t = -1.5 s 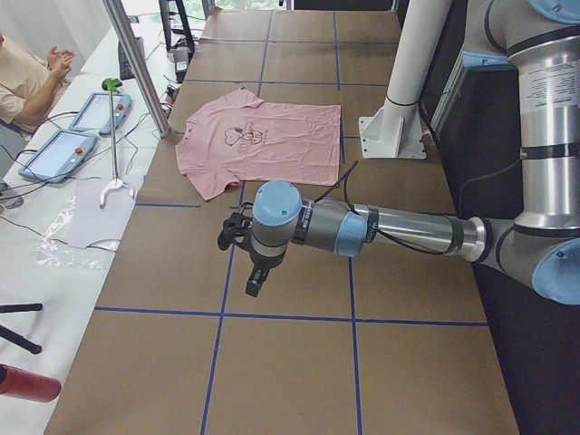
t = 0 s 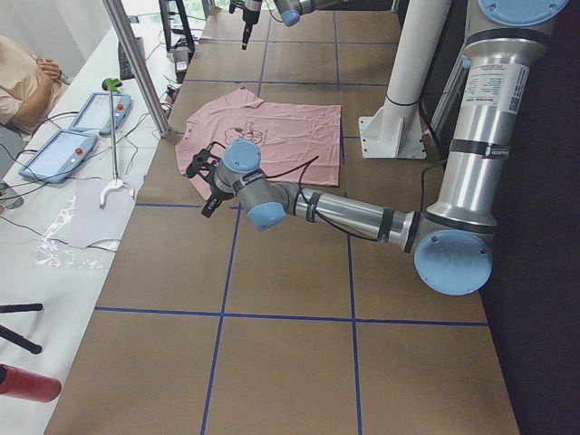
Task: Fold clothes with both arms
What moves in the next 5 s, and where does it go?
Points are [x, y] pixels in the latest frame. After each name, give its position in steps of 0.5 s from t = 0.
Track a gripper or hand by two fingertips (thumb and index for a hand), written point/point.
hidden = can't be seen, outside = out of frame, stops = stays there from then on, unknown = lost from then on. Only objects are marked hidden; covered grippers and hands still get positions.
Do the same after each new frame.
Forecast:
human hand on the left: [41, 58]/[54, 62] [49, 63]/[62, 65] [56, 67]/[70, 69] [59, 65]/[71, 66] stops
human hand on the right: [43, 63]/[58, 69] [53, 68]/[66, 71] [64, 72]/[74, 73] stops
robot's left gripper: [208, 212]/[223, 191] [213, 205]/[227, 185] [212, 205]/[227, 184] [212, 206]/[227, 185] [212, 206]/[227, 185] [212, 206]/[227, 185] [212, 207]/[227, 186] [213, 207]/[228, 186] [212, 207]/[227, 186] [209, 196]/[223, 178] [207, 192]/[213, 180]
robot's right gripper: [245, 52]/[247, 44] [242, 77]/[245, 71] [243, 87]/[245, 82] [241, 90]/[243, 85] [242, 91]/[244, 87] [242, 90]/[242, 90] [236, 91]/[237, 91] [234, 103]/[234, 103] [230, 107]/[233, 104] [229, 97]/[235, 87] [250, 58]/[252, 48]

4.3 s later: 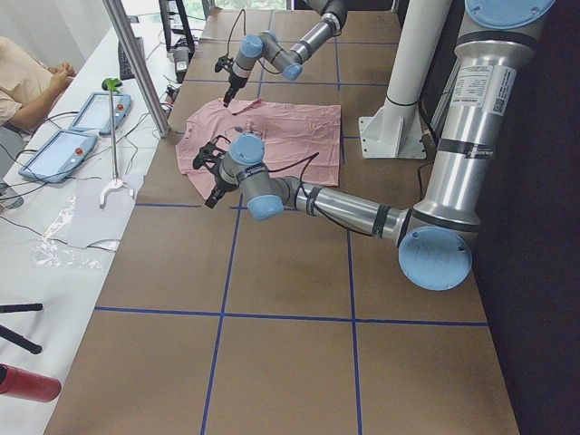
robot's left gripper: [211, 203]/[226, 182] [209, 193]/[221, 174] [202, 194]/[208, 182] [204, 200]/[208, 190] [205, 200]/[209, 192] [205, 201]/[208, 193] [205, 203]/[207, 196] [205, 196]/[205, 196] [208, 176]/[208, 176] [215, 157]/[215, 157] [217, 150]/[217, 150]
robot's right gripper: [227, 108]/[233, 99] [239, 74]/[243, 64] [258, 50]/[259, 41] stops

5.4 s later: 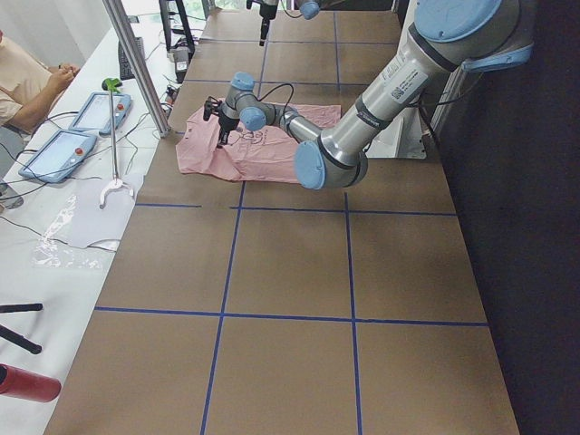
robot's left gripper: [219, 148]/[219, 148] [221, 147]/[223, 138] [234, 145]/[238, 128] [266, 143]/[270, 125] [299, 160]/[303, 141] [321, 179]/[322, 164] [332, 185]/[332, 173] [336, 185]/[336, 177] [336, 186]/[336, 178] stops
robot's right gripper: [262, 48]/[263, 39] [262, 48]/[262, 39] [269, 56]/[271, 48] [295, 81]/[298, 73] [324, 98]/[327, 91] [334, 103]/[336, 96] stops

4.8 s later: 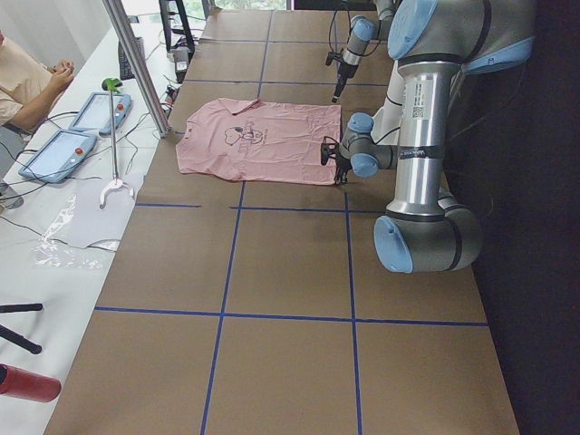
pink printed T-shirt: [259, 141] [259, 141] [259, 141] [259, 141] [259, 141] [260, 141] [264, 138] [268, 136] [276, 134] [289, 135] [280, 140]
robot's left gripper: [336, 186]/[336, 179] [336, 182]/[336, 182] [336, 180]/[336, 180] [336, 180]/[336, 180] [336, 180]/[336, 180] [336, 180]/[336, 179] [336, 179]/[336, 179] [340, 166]/[340, 166] [357, 118]/[357, 118] [352, 107]/[352, 106] [308, 119]/[308, 119]
robot's right gripper: [334, 103]/[336, 96] [334, 104]/[337, 97] [335, 108]/[337, 102] [337, 110]/[339, 104] [338, 110]/[339, 105] [338, 110]/[339, 106] [339, 108]/[339, 108] [338, 98]/[338, 98] [349, 59]/[349, 59] [348, 47]/[348, 47] [310, 60]/[310, 60]

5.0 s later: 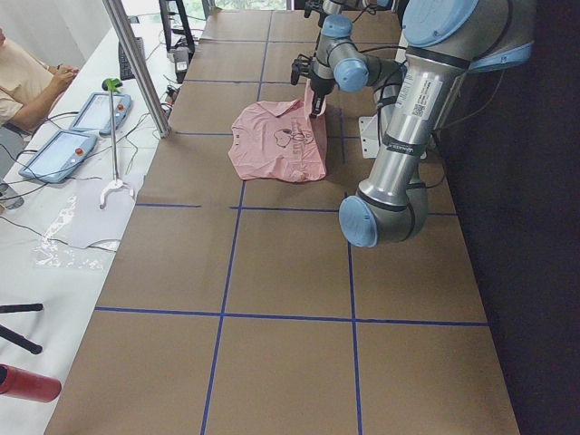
pink printed T-shirt: [281, 140] [276, 140] [274, 141] [272, 141] [271, 141] [271, 141] [271, 141] [271, 141] [271, 141] [268, 145] [264, 149]
human hand on the left: [63, 65]/[74, 68] [62, 64]/[73, 65] [63, 62]/[74, 65] [65, 60]/[77, 64] [70, 57]/[82, 61] [78, 53]/[90, 56] [82, 55]/[98, 63] [77, 57]/[91, 65] [68, 56]/[79, 63] stops
human hand on the right: [66, 72]/[79, 72] [64, 71]/[76, 71] [64, 70]/[75, 71] [64, 69]/[75, 72] [67, 65]/[78, 69] [74, 57]/[87, 59] [66, 67]/[78, 69] [62, 72]/[73, 73] stops
robot's left gripper: [312, 118]/[312, 118] [274, 133]/[274, 133] [246, 155]/[246, 155] [235, 171]/[235, 171] [236, 172]/[237, 169] [251, 170]/[257, 153] [291, 173]/[292, 160] [303, 178]/[304, 166] [306, 180]/[306, 170] [307, 177]/[307, 177] [296, 183]/[296, 183]
robot's right gripper: [314, 59]/[314, 59] [277, 68]/[277, 68] [254, 86]/[254, 86] [248, 95]/[248, 95] [247, 97]/[248, 93] [246, 91]/[248, 80] [248, 87]/[250, 76] stops

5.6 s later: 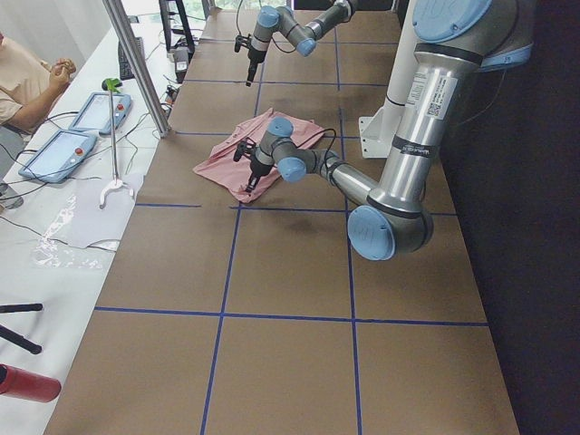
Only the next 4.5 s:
pink printed T-shirt: [259, 155] [246, 164] [240, 167] [240, 168] [239, 169] [239, 169] [239, 169] [239, 169] [245, 161] [252, 153]
robot's left gripper: [248, 192]/[248, 191] [206, 202]/[206, 202] [191, 208]/[193, 205] [189, 206]/[201, 193] stops
robot's right gripper: [249, 87]/[251, 76] [249, 87]/[251, 76] [249, 90]/[252, 80] [244, 108]/[250, 100] [241, 128]/[246, 122] [249, 135]/[252, 130] [252, 137]/[255, 131] [254, 136]/[255, 132] [255, 133]/[255, 133] [266, 122]/[266, 122]

